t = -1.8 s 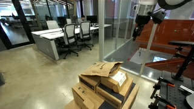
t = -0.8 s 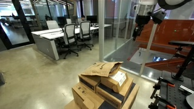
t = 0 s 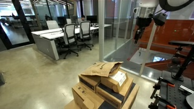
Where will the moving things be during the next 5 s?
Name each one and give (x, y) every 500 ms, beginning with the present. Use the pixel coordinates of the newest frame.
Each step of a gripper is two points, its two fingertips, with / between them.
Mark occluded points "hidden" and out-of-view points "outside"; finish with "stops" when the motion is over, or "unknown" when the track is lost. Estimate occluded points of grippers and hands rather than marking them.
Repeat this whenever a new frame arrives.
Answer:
gripper: (139, 38)/(135, 44) (140, 39)/(137, 45) (145, 40)/(143, 46) (153, 41)/(153, 48) (143, 44)/(142, 51) (136, 46)/(136, 52) (136, 47)/(136, 54) (136, 47)/(136, 54) (137, 53)/(138, 61) (137, 56)/(139, 64) (136, 58)/(138, 66)

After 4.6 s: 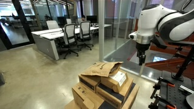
gripper: (137, 56)/(139, 64) (135, 57)/(138, 66) (134, 56)/(138, 64) (134, 56)/(138, 65) stops

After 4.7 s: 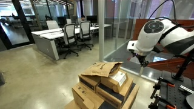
gripper: (133, 57)/(140, 65) (133, 57)/(140, 65) (132, 55)/(139, 64) (131, 54)/(138, 62) (130, 56)/(137, 64) (127, 58)/(136, 66) (124, 60)/(132, 68) (123, 61)/(131, 69) (123, 62)/(131, 69) (123, 61)/(131, 69) (122, 60)/(130, 68)

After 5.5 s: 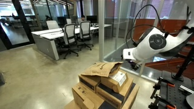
gripper: (122, 60)/(129, 68) (121, 61)/(129, 69) (121, 61)/(128, 69) (122, 64)/(130, 71) (121, 64)/(128, 72) (119, 63)/(126, 71) (120, 64)/(126, 72) (119, 64)/(125, 72) (117, 65)/(123, 73) (116, 65)/(122, 73) (115, 66)/(122, 73)

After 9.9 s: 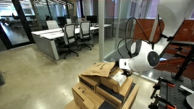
gripper: (115, 66)/(122, 74) (115, 66)/(121, 74) (116, 68)/(119, 72) (117, 70)/(118, 71) (116, 69)/(119, 73) (117, 70)/(118, 72) (116, 68)/(120, 73) stops

